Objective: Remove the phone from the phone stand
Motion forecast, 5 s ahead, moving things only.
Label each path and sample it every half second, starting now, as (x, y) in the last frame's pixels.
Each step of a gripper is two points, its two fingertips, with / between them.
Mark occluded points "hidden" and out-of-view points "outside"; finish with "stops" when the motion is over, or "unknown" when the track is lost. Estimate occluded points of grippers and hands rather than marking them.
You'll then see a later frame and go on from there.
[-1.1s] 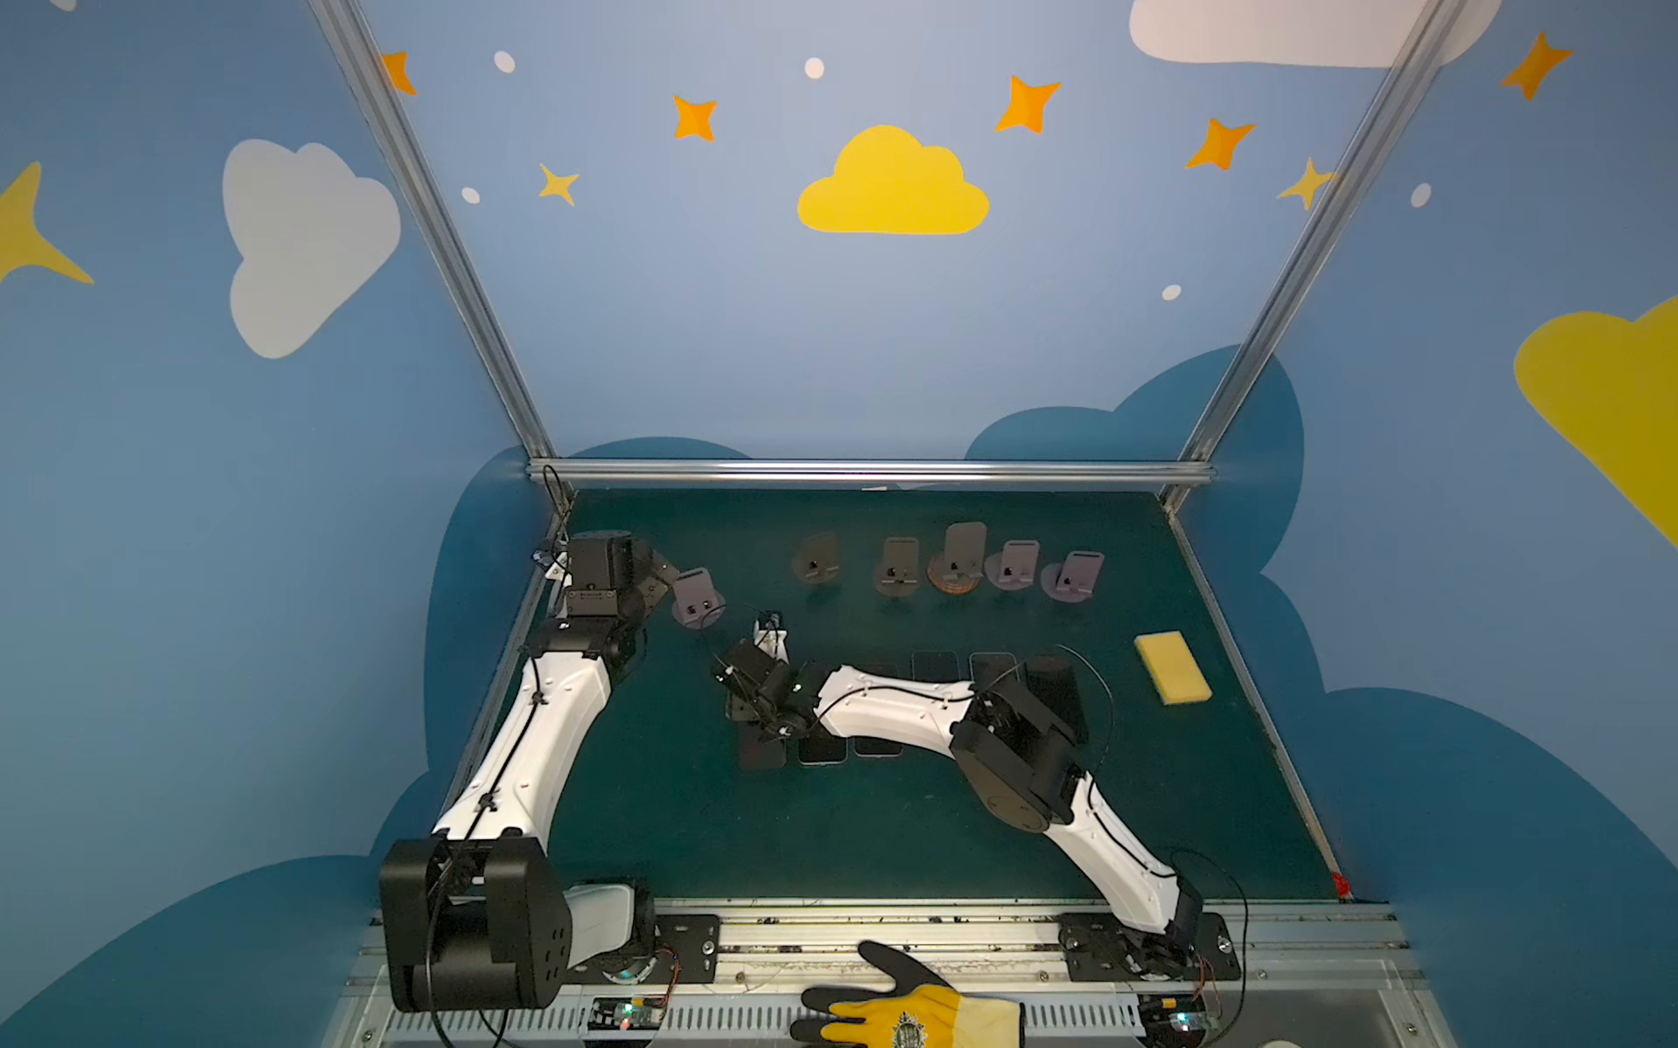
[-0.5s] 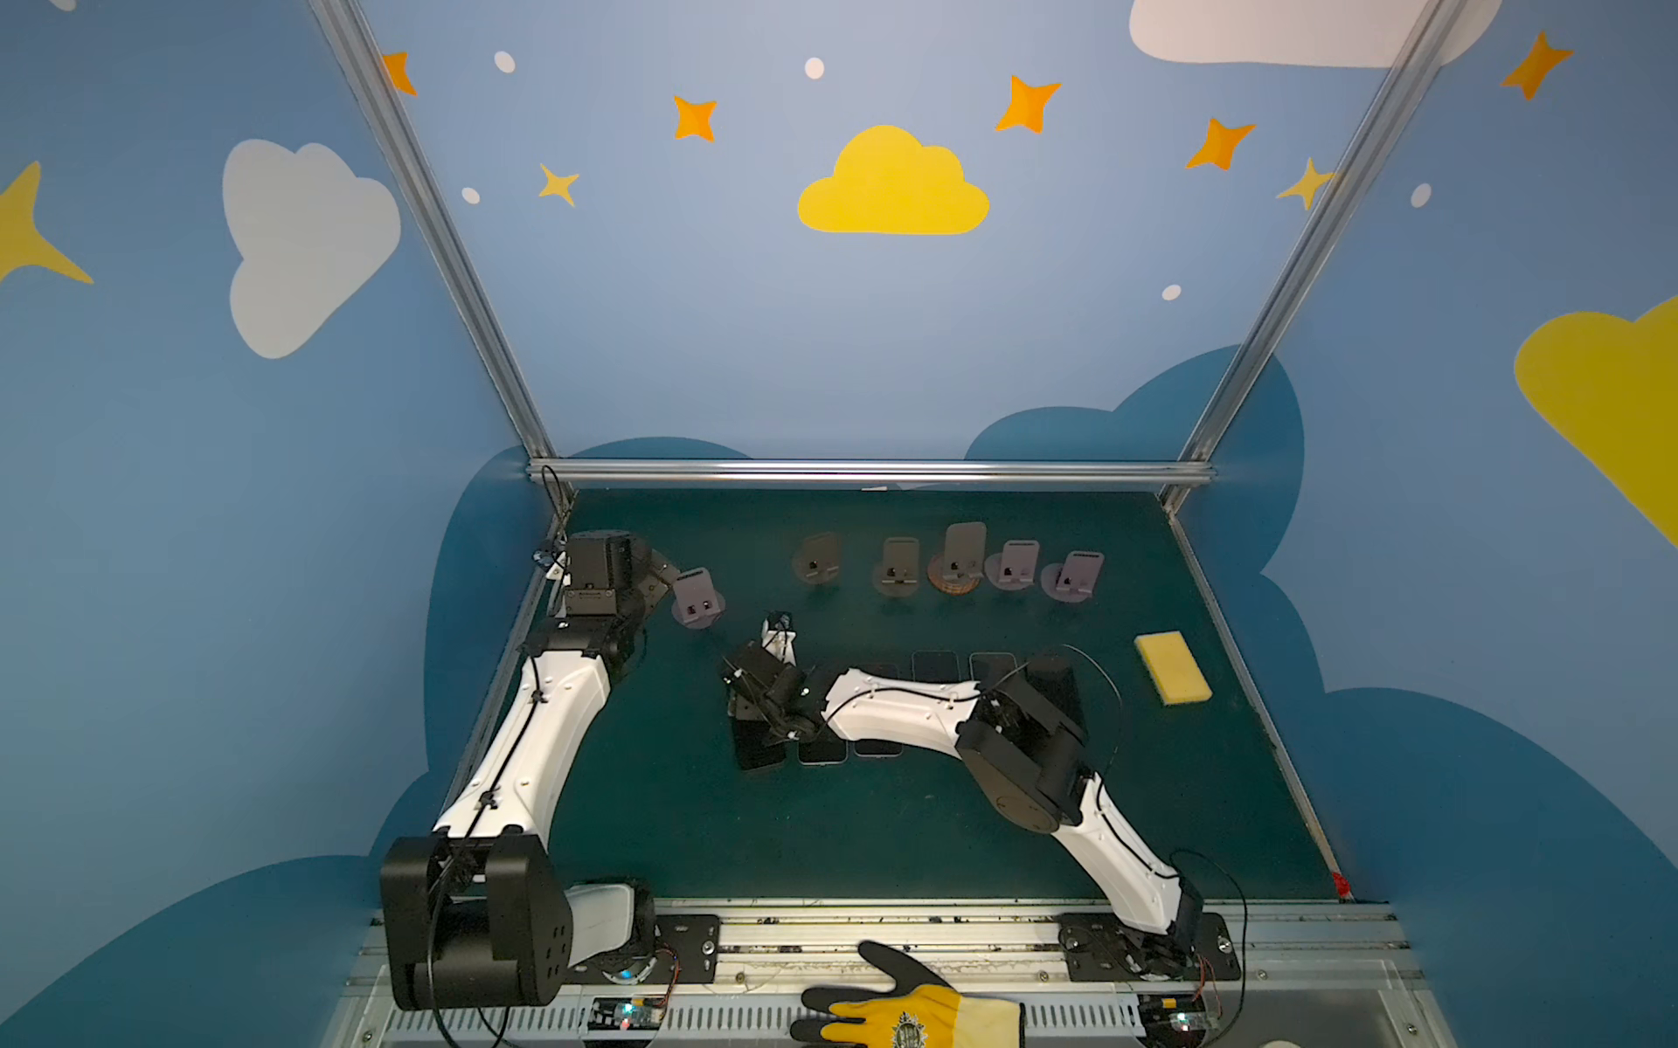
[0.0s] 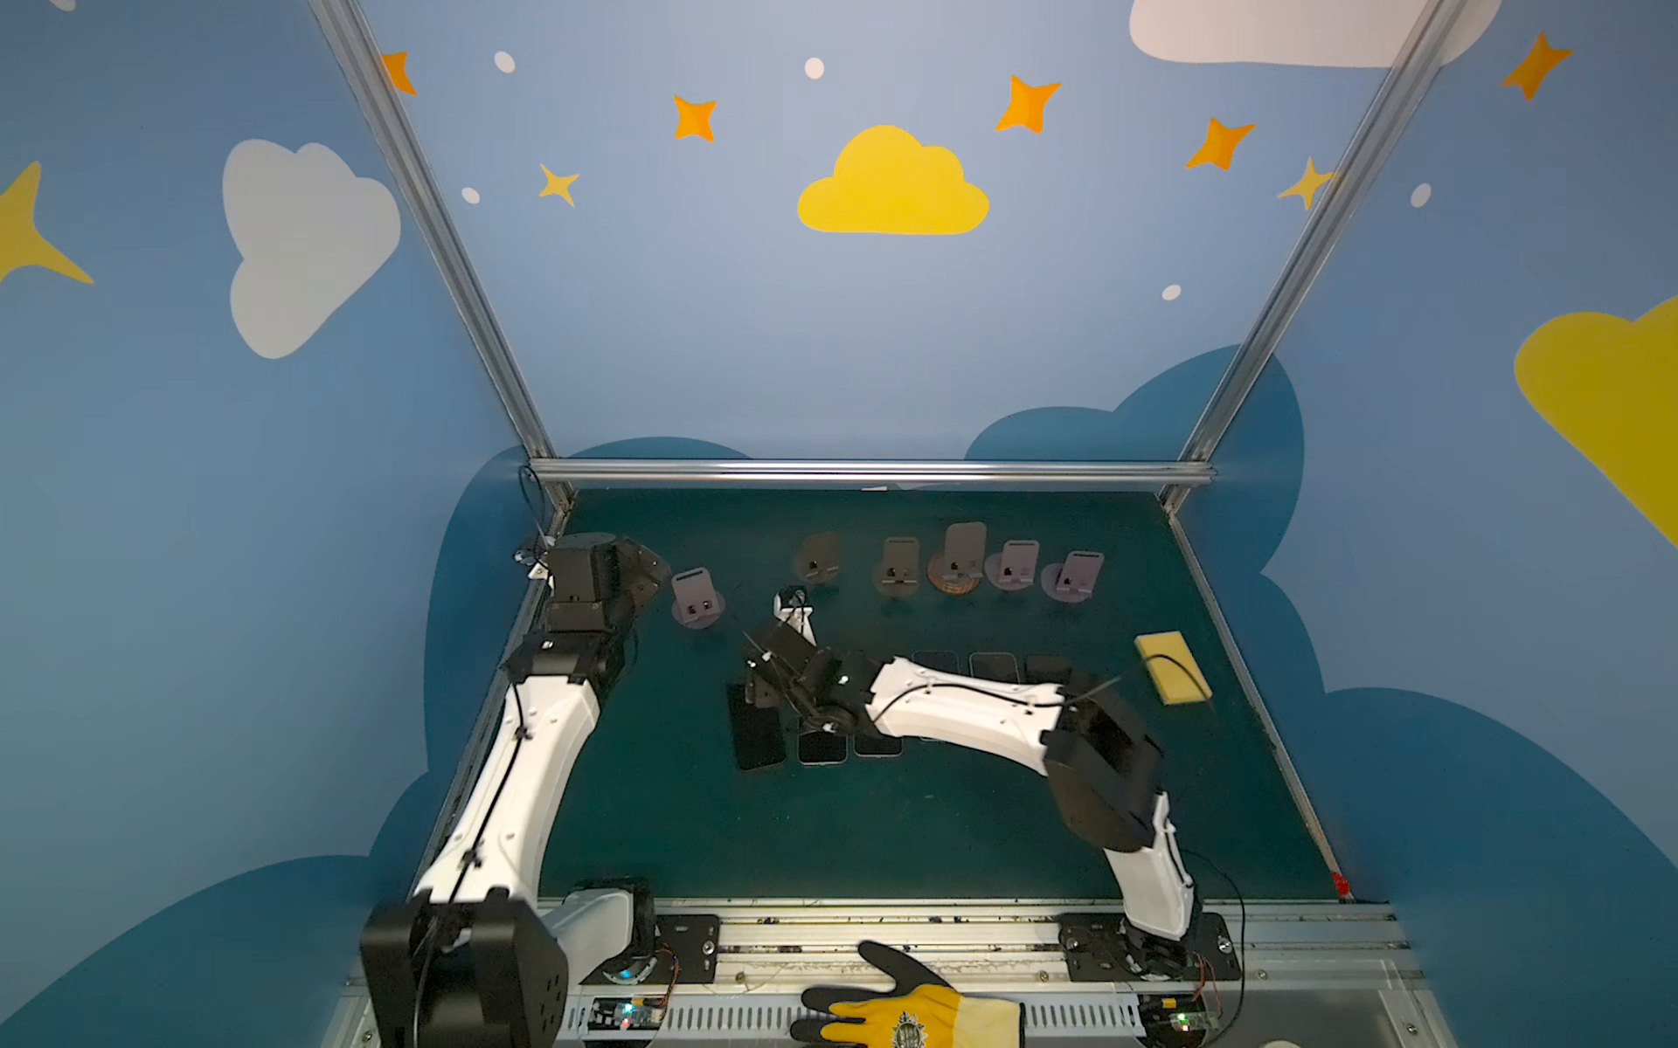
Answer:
left gripper: (648, 545)/(671, 571) (671, 519)/(695, 574) (652, 659)/(687, 652) (619, 660)/(682, 650) (600, 655)/(687, 637) stops
right gripper: (747, 692)/(771, 652) (863, 616)/(902, 600) (944, 677)/(1000, 661) (989, 677)/(1048, 656) (1017, 680)/(1080, 660) (1050, 666)/(1108, 661) (1065, 634)/(1125, 637) stops

